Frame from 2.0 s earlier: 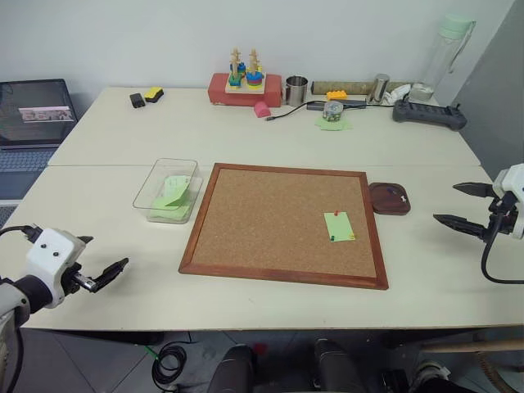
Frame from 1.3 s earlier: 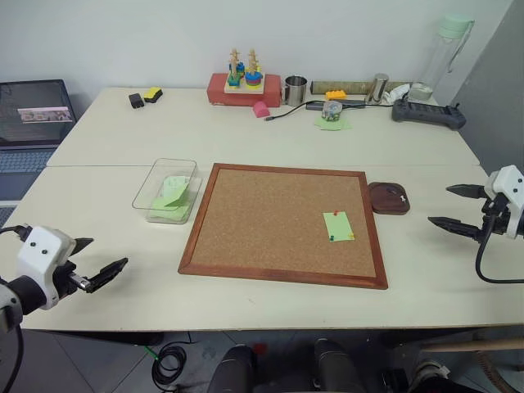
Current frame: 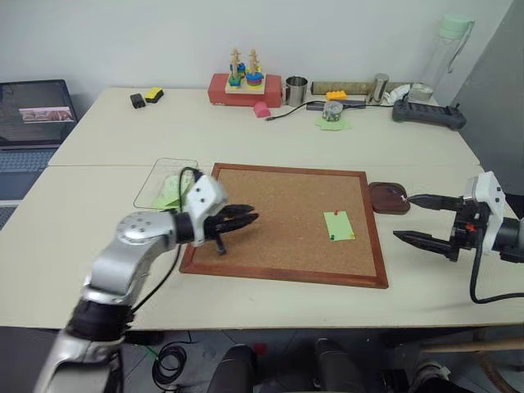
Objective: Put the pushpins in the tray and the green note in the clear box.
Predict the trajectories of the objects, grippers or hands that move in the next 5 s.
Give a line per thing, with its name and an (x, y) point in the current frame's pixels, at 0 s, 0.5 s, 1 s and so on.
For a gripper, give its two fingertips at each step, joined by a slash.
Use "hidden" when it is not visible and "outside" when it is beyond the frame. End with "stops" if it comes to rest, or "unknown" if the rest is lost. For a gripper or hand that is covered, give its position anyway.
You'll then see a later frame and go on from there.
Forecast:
red pushpin: (337, 213) (337, 213) (337, 213) (337, 213) (335, 211) (336, 203) (357, 188) (386, 189) (380, 195) stops
left gripper: (255, 208)/(259, 215) (275, 214)/(277, 217) (279, 219)/(281, 221) (278, 219)/(279, 221) (278, 219)/(279, 221) (277, 219)/(278, 221) (278, 219)/(279, 221) stops
right gripper: (404, 199)/(393, 233) (372, 196)/(357, 223) (346, 195)/(328, 216) (337, 205)/(332, 214) (334, 208)/(332, 212) (336, 201)/(334, 205) (357, 186)/(356, 189) (388, 187)/(385, 191) (382, 194)/(374, 202) (369, 212)/(359, 225) (358, 222)/(348, 238)

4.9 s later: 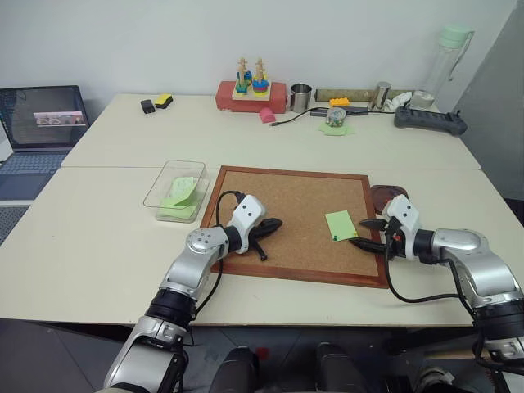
yellow pushpin: (355, 234) (355, 228) (356, 222) (371, 202) (392, 200) hidden (398, 201) stops
green pushpin: (335, 238) (335, 238) (335, 238) (335, 238) (336, 239) (337, 239) (337, 239) (337, 239) (337, 238) (331, 222) (325, 205)
green paper note: (341, 226) (340, 226) (340, 226) (339, 226) (340, 227) (341, 227) (341, 227) (341, 227) (341, 226) (335, 209) (329, 192)
left gripper: (282, 220)/(283, 222) (281, 221)/(283, 222) (281, 221)/(283, 223) (281, 221)/(282, 223) (281, 221)/(283, 223) (282, 222)/(283, 223) (282, 222)/(284, 223) (282, 222)/(284, 223) (282, 222)/(284, 223) (279, 214)/(285, 217) (276, 206)/(286, 211)
right gripper: (359, 223)/(348, 239) (358, 220)/(351, 232) (357, 218)/(353, 224) (371, 200)/(369, 204) (394, 196)/(388, 202) (383, 189)/(370, 206) (343, 221)/(333, 242) (339, 228)/(332, 242) (335, 237)/(333, 241) (329, 220)/(327, 225) (323, 204)/(322, 209)

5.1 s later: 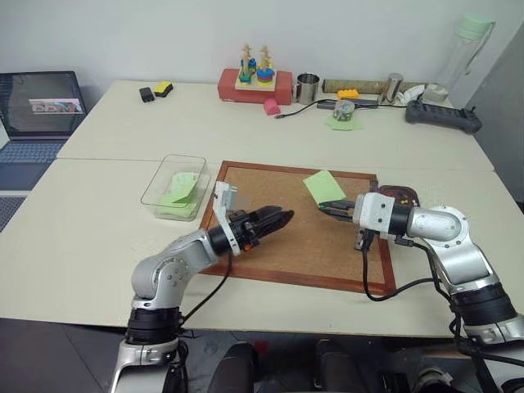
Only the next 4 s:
green pushpin: (321, 205) (309, 216) (307, 214) (305, 211) (369, 196) (387, 199) hidden hidden hidden
green paper note: (324, 188) (309, 192) (309, 191) (295, 198) (301, 191) (308, 192) (279, 175) (182, 151) (179, 182)
left gripper: (282, 208)/(294, 212) (308, 190)/(311, 192) (308, 192)/(310, 193) (296, 198)/(298, 200) (301, 191)/(303, 193) (308, 192)/(310, 193) (278, 177)/(280, 178) (183, 152)/(186, 153) (163, 160)/(180, 162)
right gripper: (319, 204)/(318, 208) (307, 214)/(306, 219) (304, 212)/(304, 217) (303, 209)/(303, 213) (369, 194)/(367, 198) (389, 195)/(384, 201) (383, 170)/(368, 189) (314, 156)/(305, 186) (314, 162)/(305, 192)

